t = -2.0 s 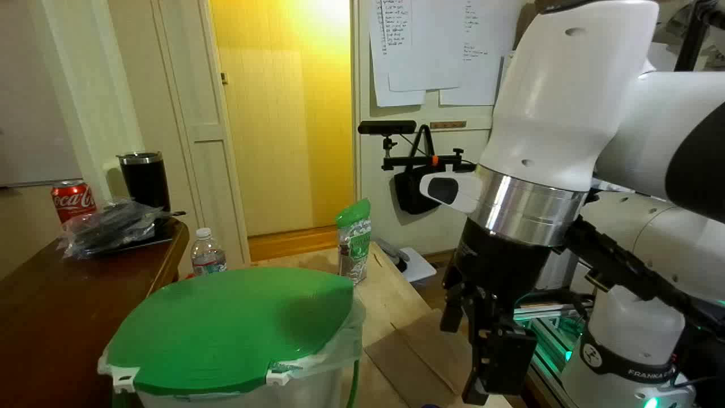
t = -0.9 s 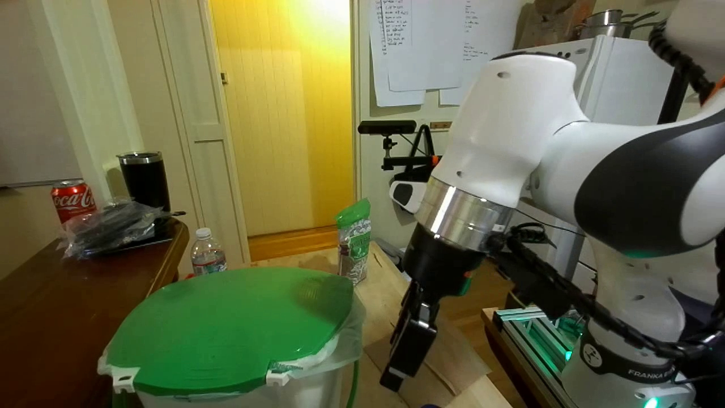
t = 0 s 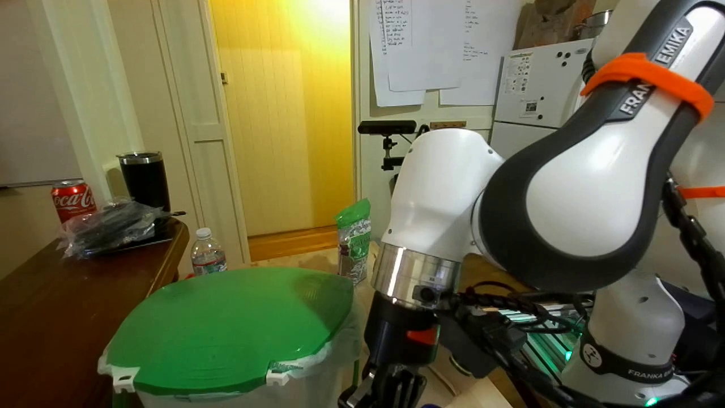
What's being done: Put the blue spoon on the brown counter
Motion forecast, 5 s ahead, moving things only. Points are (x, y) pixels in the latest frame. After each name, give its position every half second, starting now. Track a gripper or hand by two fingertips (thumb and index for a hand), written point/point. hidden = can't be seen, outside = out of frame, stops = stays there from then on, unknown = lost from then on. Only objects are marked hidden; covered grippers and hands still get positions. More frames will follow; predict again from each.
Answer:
gripper: outside outside outside outside outside (428, 371)/outside (394, 357)/outside (391, 364)/outside outside outside outside

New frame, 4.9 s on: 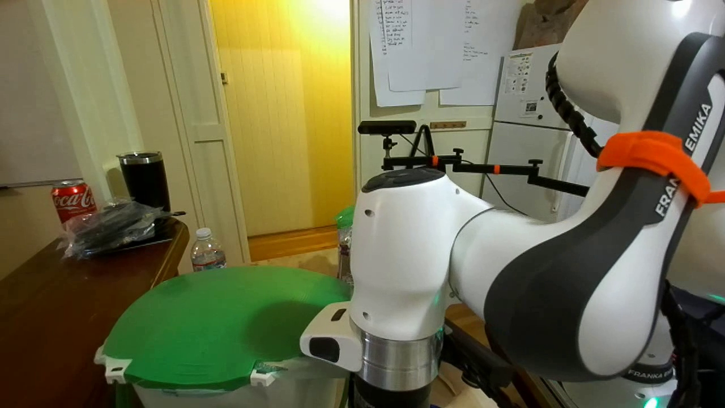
blue spoon with black handle block: hidden hidden hidden hidden hidden hidden hidden (478, 398) (438, 382) (379, 359) (320, 336)
gripper: outside outside outside outside outside outside outside outside outside outside (380, 361)/(392, 374)

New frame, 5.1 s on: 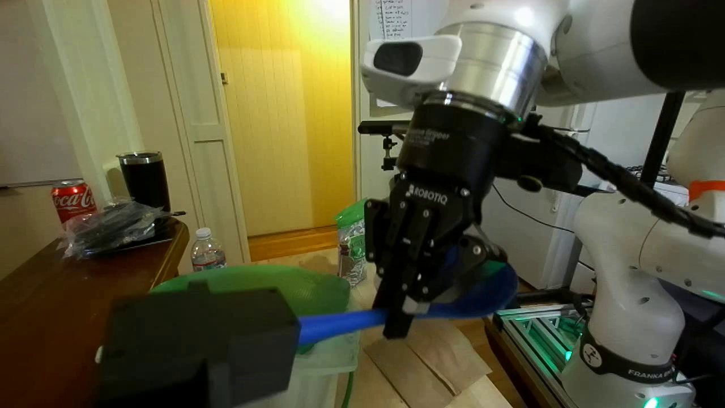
blue spoon with black handle block: (304, 330) (331, 185) (306, 159) (276, 143) (234, 157) (193, 172) (158, 196) (127, 226) (103, 247) (101, 258) (104, 282)
gripper: (378, 328)/(390, 339) (368, 198)/(374, 201) (344, 174)/(349, 176) (304, 160)/(306, 162) (235, 176)/(234, 179) (217, 186)/(216, 189) (195, 210)/(193, 214) (157, 240)/(155, 244) (145, 250)/(142, 255) (144, 256)/(141, 261) (150, 280)/(148, 284)

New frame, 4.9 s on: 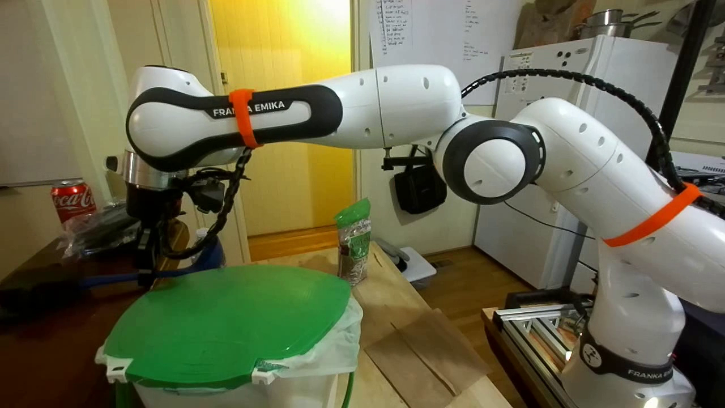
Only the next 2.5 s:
human hand on the left: outside outside outside (258, 110)/(262, 114) (271, 108)/(274, 113) (274, 110)/(277, 115)
human hand on the right: outside outside (271, 173)/(273, 177) (295, 178)/(297, 181) (321, 186)/(323, 190) (325, 192)/(327, 197)
gripper: (151, 278)/(148, 283) (144, 275)/(139, 286) (121, 234)/(98, 257) (86, 182)/(18, 187) (64, 184)/outside (197, 184)/(139, 196)

